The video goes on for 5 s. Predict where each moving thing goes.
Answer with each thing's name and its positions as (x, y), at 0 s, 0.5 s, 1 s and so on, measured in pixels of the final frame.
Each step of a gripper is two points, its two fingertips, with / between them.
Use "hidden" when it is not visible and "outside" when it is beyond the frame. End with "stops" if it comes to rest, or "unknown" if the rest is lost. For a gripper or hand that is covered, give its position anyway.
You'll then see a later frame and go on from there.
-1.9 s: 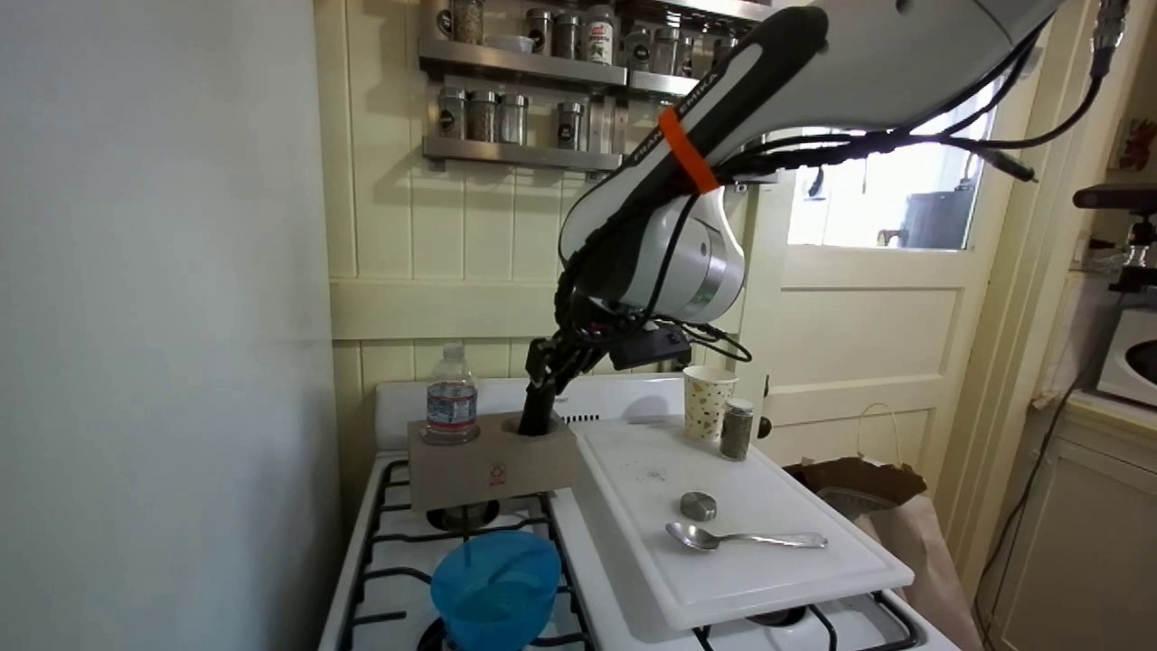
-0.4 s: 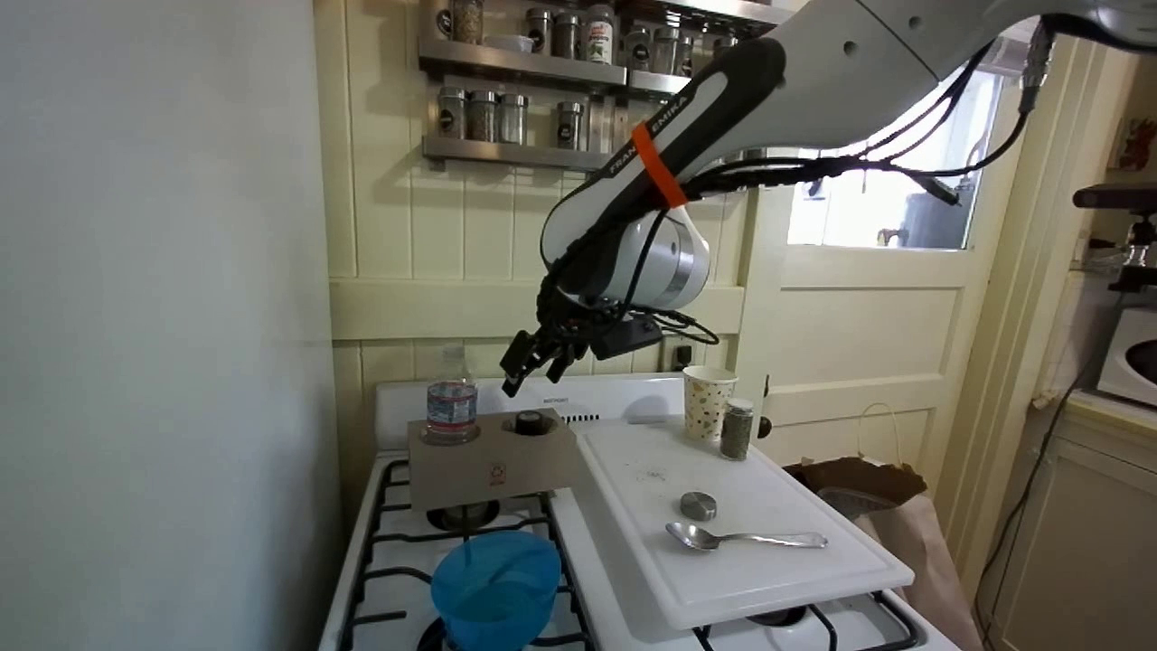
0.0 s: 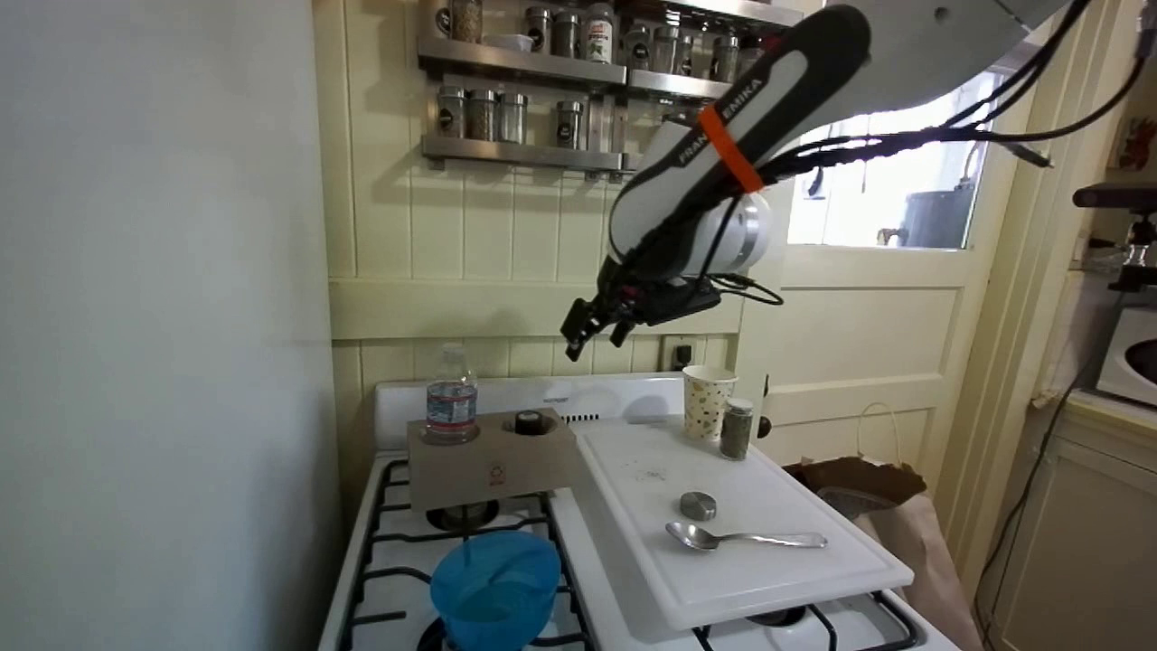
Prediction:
gripper: (609, 345)/(569, 359) (706, 327)/(660, 337) (733, 308)/(684, 316) (755, 327)/(703, 336) (743, 352)/(689, 360) (712, 380)/(657, 383) (698, 438)/(639, 439) (718, 456)/(659, 461) (734, 472)/(676, 482) (728, 488)/(670, 497) (723, 498)/(667, 509)

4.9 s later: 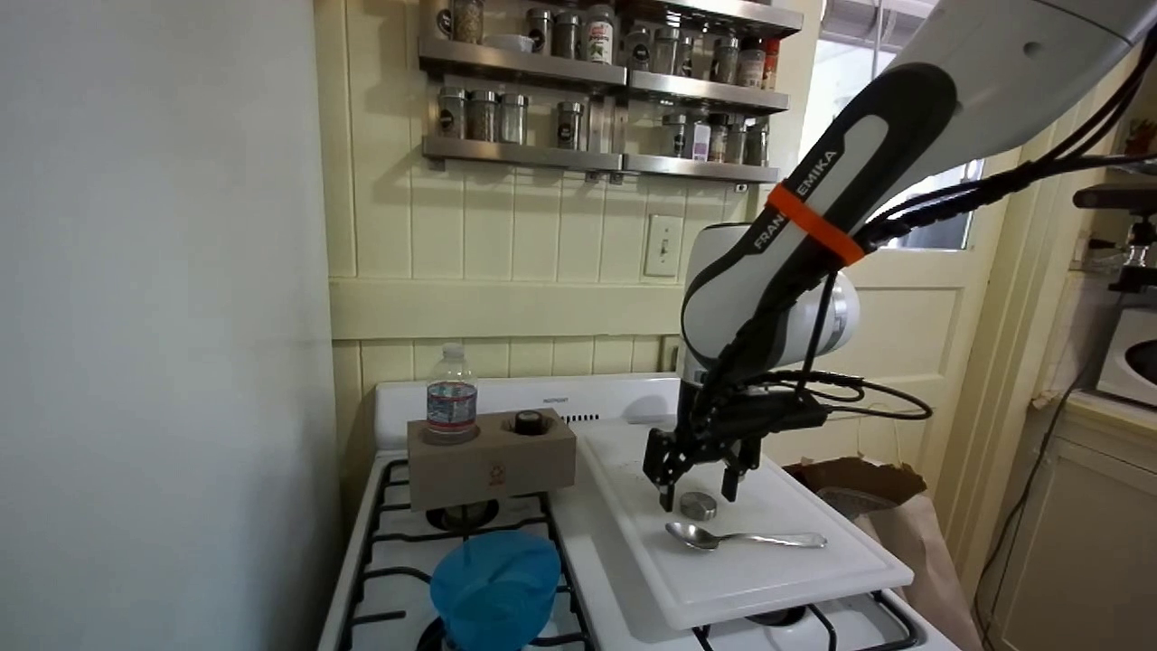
round metal lid: (698, 506) (698, 462) (698, 418) (706, 386) (745, 374) (772, 372) (753, 380) (736, 385) (735, 390) stops
gripper: (725, 497)/(668, 508) (715, 504)/(672, 513) (695, 468)/(665, 474) (730, 383)/(700, 381) (749, 376)/(720, 372) (796, 376)/(767, 374) (769, 386)/(740, 383) (747, 390)/(718, 385) (748, 395)/(719, 390) (752, 399)/(723, 395) (756, 401)/(727, 396)

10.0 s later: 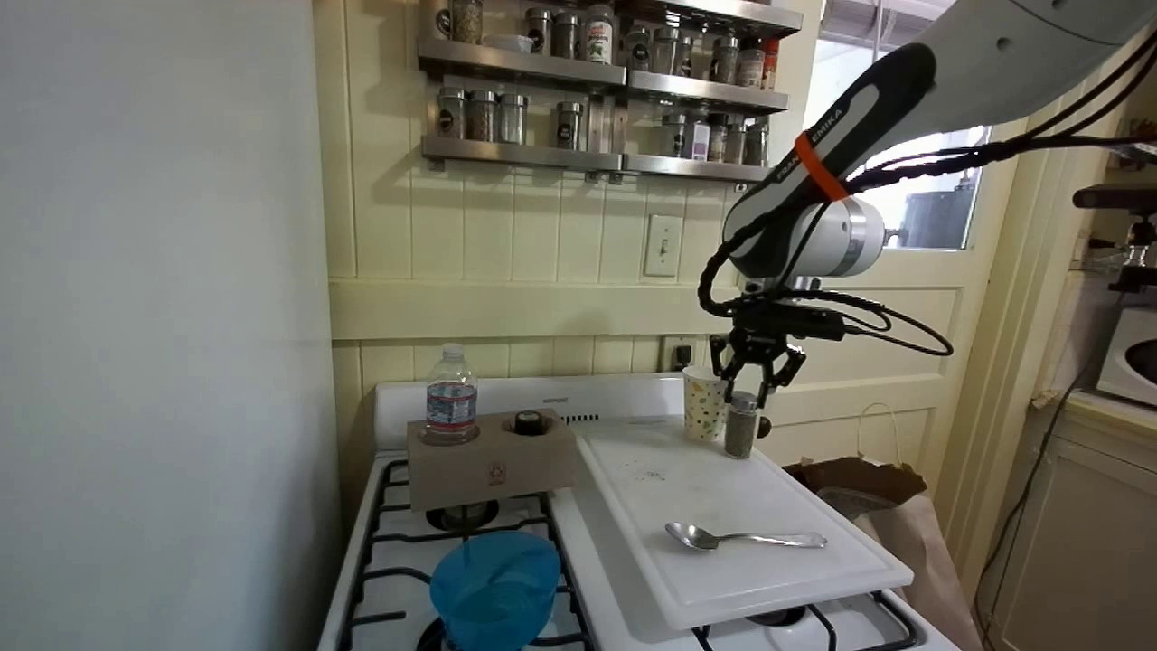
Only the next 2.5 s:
round metal lid: (745, 400) (730, 399) (715, 398) (701, 398) stops
glass spice jar: (739, 429) (725, 429) (711, 429) (698, 429) stops
gripper: (758, 405)/(729, 401) (750, 406)/(721, 401) (737, 405)/(708, 401) (714, 403)/(686, 400) (719, 415)/(676, 412) (721, 408)/(667, 404)

